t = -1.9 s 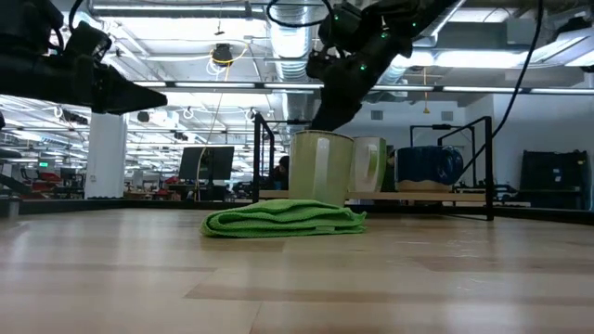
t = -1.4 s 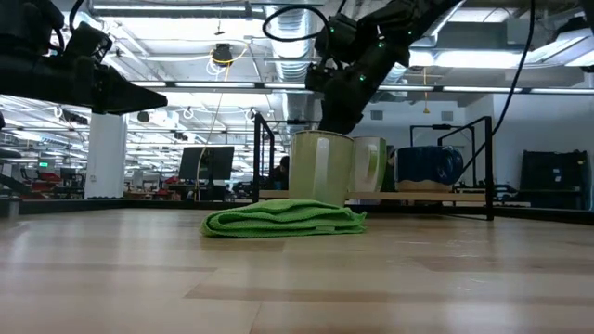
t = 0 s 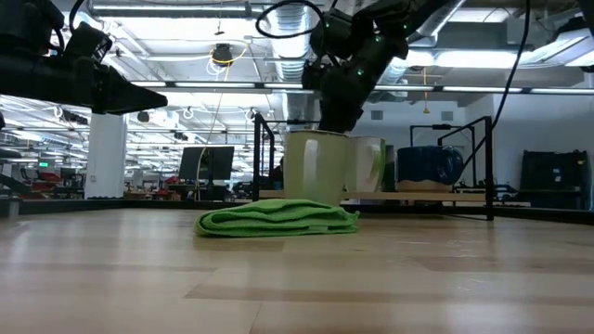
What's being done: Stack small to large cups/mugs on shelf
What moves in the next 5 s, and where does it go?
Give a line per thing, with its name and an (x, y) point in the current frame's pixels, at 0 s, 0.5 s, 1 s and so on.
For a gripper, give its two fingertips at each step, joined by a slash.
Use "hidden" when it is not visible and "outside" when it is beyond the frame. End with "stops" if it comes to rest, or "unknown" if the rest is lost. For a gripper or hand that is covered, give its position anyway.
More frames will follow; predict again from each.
light green mug with white handle: (315, 169) (308, 128) (317, 122) (313, 122) (309, 143) (307, 159) (310, 159) (306, 159) stops
robot's right gripper: (315, 151)/(315, 152) (309, 113)/(310, 113) (318, 107)/(319, 107) (316, 105)/(316, 105) (302, 121)/(302, 121) (306, 139)/(306, 139) (307, 142)/(307, 142) (305, 148)/(305, 148) stops

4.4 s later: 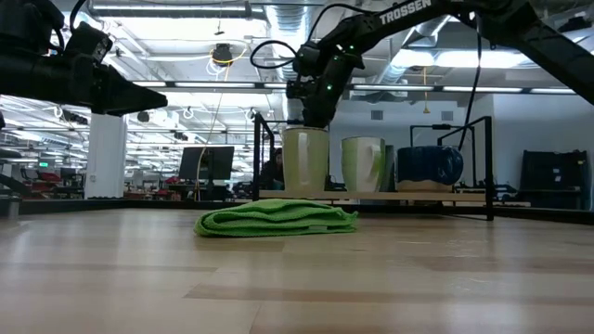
robot's right gripper: (300, 146)/(300, 146) (303, 147)/(304, 147) (293, 144)/(293, 142) (289, 142)/(290, 139) (287, 140)/(287, 138) (297, 115)/(297, 112) (330, 20)/(329, 29) (397, 22)/(402, 25) (466, 49)/(482, 48) (500, 81)/(522, 81) (496, 112)/(517, 112)

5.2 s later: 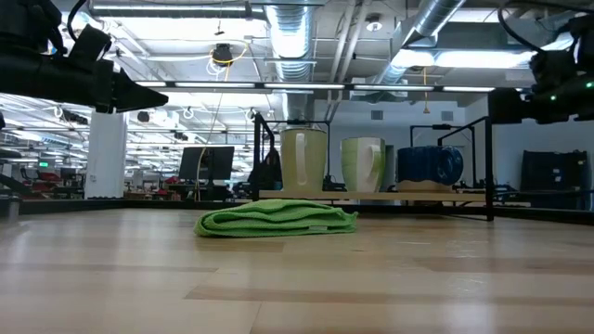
robot's right gripper: (497, 114)/(519, 114) (507, 120)/(530, 119) stops

